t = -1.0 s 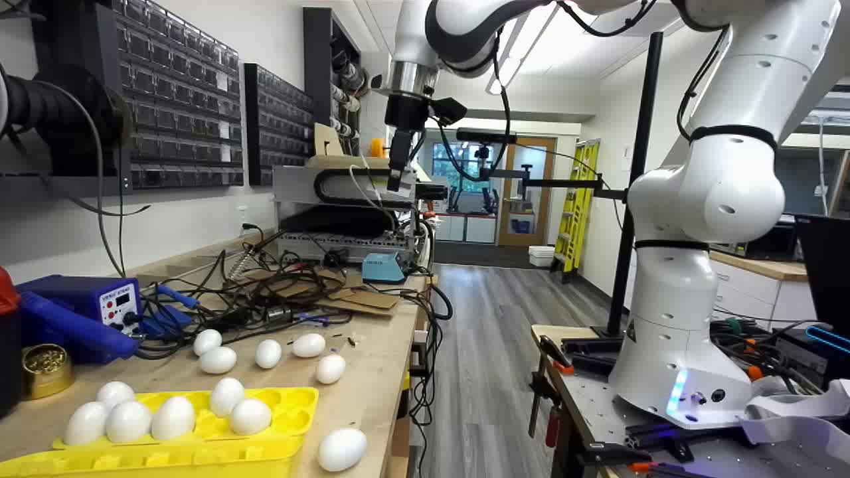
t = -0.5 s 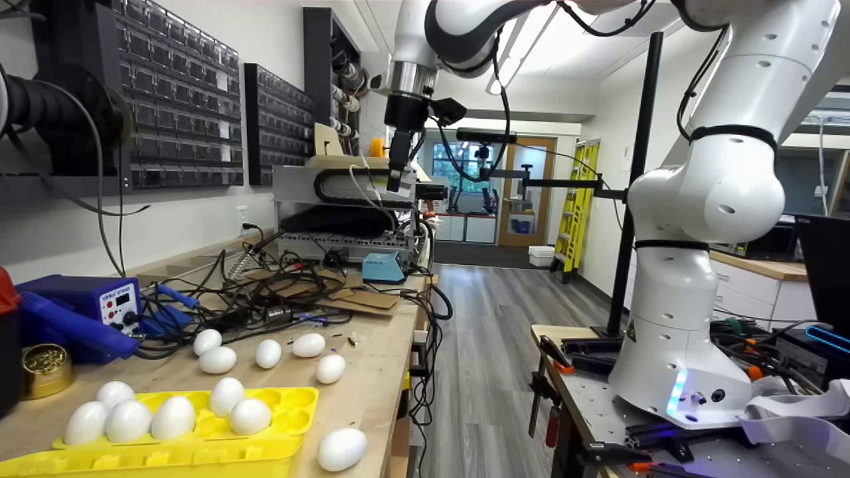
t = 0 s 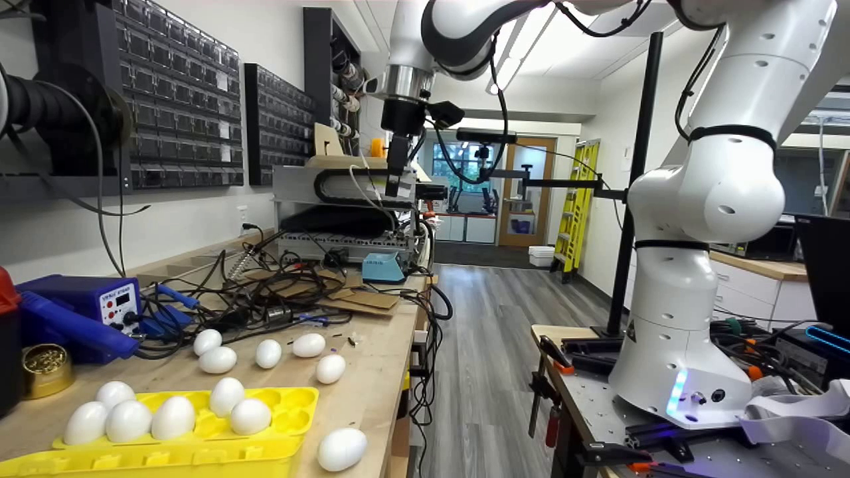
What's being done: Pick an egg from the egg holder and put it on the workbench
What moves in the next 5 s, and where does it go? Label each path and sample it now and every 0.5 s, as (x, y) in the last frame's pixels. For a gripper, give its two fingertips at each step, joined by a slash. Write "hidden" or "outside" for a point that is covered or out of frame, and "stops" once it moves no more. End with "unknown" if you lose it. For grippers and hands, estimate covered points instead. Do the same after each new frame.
gripper: (390, 191)/(391, 196) (378, 196)/(379, 203) (362, 219)/(362, 230) (346, 233)/(342, 249) (330, 246)/(321, 266) (324, 247)/(314, 267) (324, 251)/(314, 271) (314, 289)/(304, 315) (287, 324)/(272, 356) (270, 353)/(250, 391) (264, 368)/(242, 409)

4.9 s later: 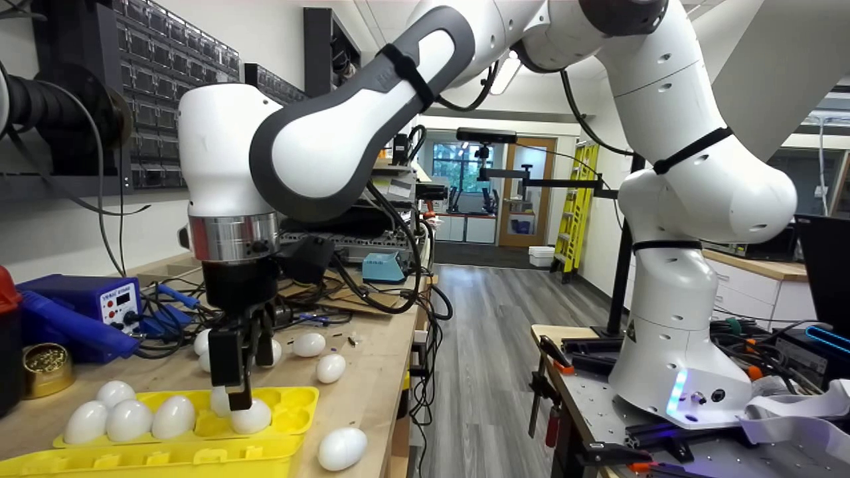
white egg: (251, 417) (251, 417) (251, 417) (251, 417) (252, 415) (249, 413) (237, 381) (245, 353) (267, 351) (281, 360) (290, 366)
gripper: (263, 365)/(242, 405) (269, 380)/(248, 422) (264, 391)/(242, 435) (256, 389)/(231, 433) (262, 395)/(240, 433) (252, 406)/(237, 431) (237, 385)/(220, 410) (243, 336)/(227, 356) (271, 344)/(257, 363) (291, 361)/(279, 381) (295, 347)/(277, 374)

